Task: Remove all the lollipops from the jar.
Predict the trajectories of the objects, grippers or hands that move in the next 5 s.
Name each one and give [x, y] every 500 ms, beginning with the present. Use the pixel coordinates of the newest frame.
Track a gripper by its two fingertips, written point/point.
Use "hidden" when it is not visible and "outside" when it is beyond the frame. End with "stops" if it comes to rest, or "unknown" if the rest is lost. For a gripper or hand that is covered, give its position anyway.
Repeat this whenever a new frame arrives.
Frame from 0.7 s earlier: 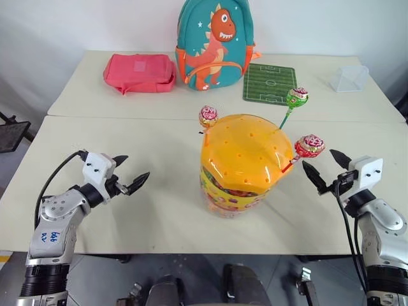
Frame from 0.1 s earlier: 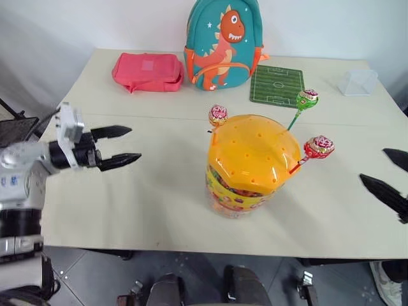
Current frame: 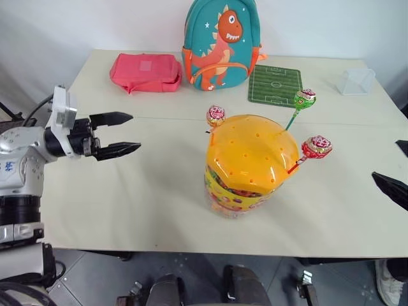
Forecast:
orange lollipop: [215, 122] [220, 122] [225, 121] [206, 92] [147, 143] [114, 173] [118, 171] hidden hidden hidden hidden
red lollipop: [311, 153] [315, 154] [320, 155] [318, 154] [322, 156] [325, 157] [324, 157] [324, 157] [353, 165] [385, 183] [360, 203]
green lollipop: [301, 107] [305, 108] [310, 109] [310, 109] [312, 110] [314, 111] [314, 111] [313, 111] [313, 111] [309, 110] [308, 110]
left gripper: [134, 117]/[142, 145] [172, 120]/[178, 140] [209, 124]/[214, 136] [205, 97]/[210, 104] [147, 145]/[151, 150] [116, 162]/[121, 171] [141, 142]/[143, 169] [170, 141]/[167, 181] [174, 147]/[170, 186] [178, 154]/[172, 193] [172, 130]/[169, 166]
right gripper: [395, 142]/[372, 173] [380, 157]/[357, 194] [365, 171]/[341, 215] [354, 169]/[332, 215] [339, 165]/[323, 208] [330, 161]/[317, 201] [322, 157]/[310, 194] [306, 156]/[301, 178] [341, 169]/[338, 173] [405, 170]/[379, 187] [381, 148]/[362, 166]

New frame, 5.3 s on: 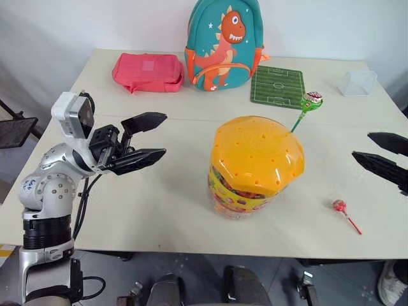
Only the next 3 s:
red lollipop: [346, 215] [347, 218] [348, 218] [346, 215] [348, 217] [352, 221] [346, 215]
green lollipop: [308, 110] [314, 109] [314, 111] [309, 110] [313, 109] [404, 60] [401, 192]
left gripper: [168, 116]/[166, 150] [163, 119]/[161, 149] [168, 121]/[167, 155] [170, 124]/[169, 157] [170, 123]/[170, 157] [186, 124]/[182, 163] [189, 159]/[182, 198]
right gripper: [367, 135]/[352, 153] [303, 116]/[294, 141] [293, 131]/[291, 135] [314, 120]/[310, 130] [296, 115]/[293, 120] [384, 64]/[382, 67] [397, 194]/[393, 196]

